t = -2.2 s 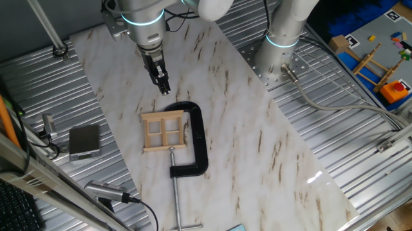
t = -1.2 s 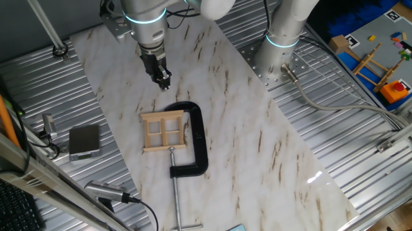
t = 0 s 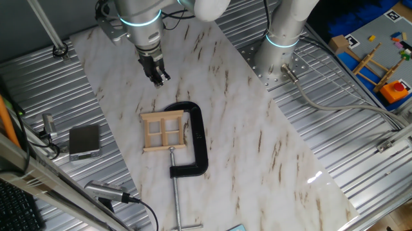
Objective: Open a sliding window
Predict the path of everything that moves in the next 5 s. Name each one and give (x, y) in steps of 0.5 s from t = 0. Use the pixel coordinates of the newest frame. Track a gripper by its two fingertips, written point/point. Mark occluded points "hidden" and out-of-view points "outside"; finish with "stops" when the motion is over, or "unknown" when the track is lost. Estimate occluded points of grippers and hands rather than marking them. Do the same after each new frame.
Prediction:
gripper: (158, 86)/(158, 86) (159, 86)/(159, 86) (159, 84)/(159, 84) (150, 78)/(150, 78) (133, 79)/(133, 79) (133, 85)/(133, 85) (132, 87)/(132, 87) (132, 87)/(132, 87) (132, 87)/(132, 87) (133, 88)/(133, 88) (139, 102)/(139, 102)

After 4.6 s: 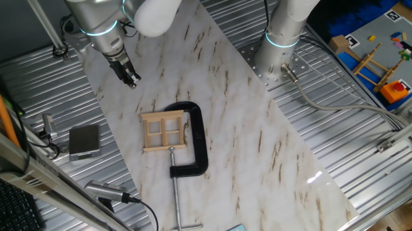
gripper: (134, 90)/(134, 90) (141, 106)/(141, 106) (145, 113)/(145, 113) (145, 113)/(145, 113) (146, 113)/(146, 113) (145, 113)/(145, 113) (146, 113)/(146, 113) (147, 112)/(147, 112) (151, 116)/(151, 116) (152, 122)/(152, 122) (151, 128)/(151, 128)

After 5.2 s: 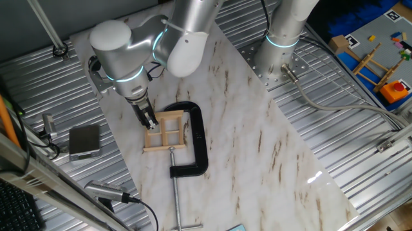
gripper: (151, 129)/(151, 129) (153, 133)/(151, 130) (155, 134)/(153, 130) (156, 137)/(152, 129) stops

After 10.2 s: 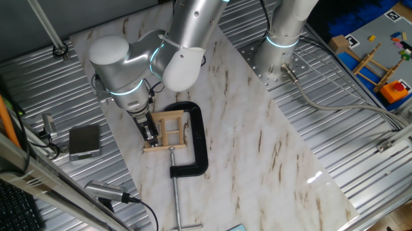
gripper: (156, 146)/(153, 138) (156, 147)/(153, 138) (156, 146)/(153, 139) (156, 145)/(154, 140) (156, 145)/(154, 141) (155, 146)/(154, 142) (156, 147)/(154, 143) (156, 147)/(154, 143) (156, 146)/(154, 142) (155, 142)/(155, 142) (154, 135)/(154, 135)

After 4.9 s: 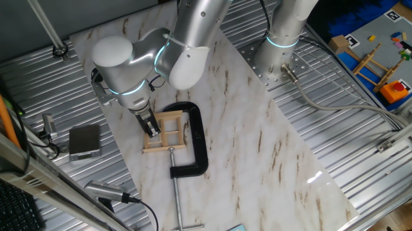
gripper: (154, 136)/(154, 136) (154, 129)/(154, 129) (154, 126)/(154, 126) (153, 126)/(153, 126) (152, 127)/(152, 127) (152, 130)/(152, 130) stops

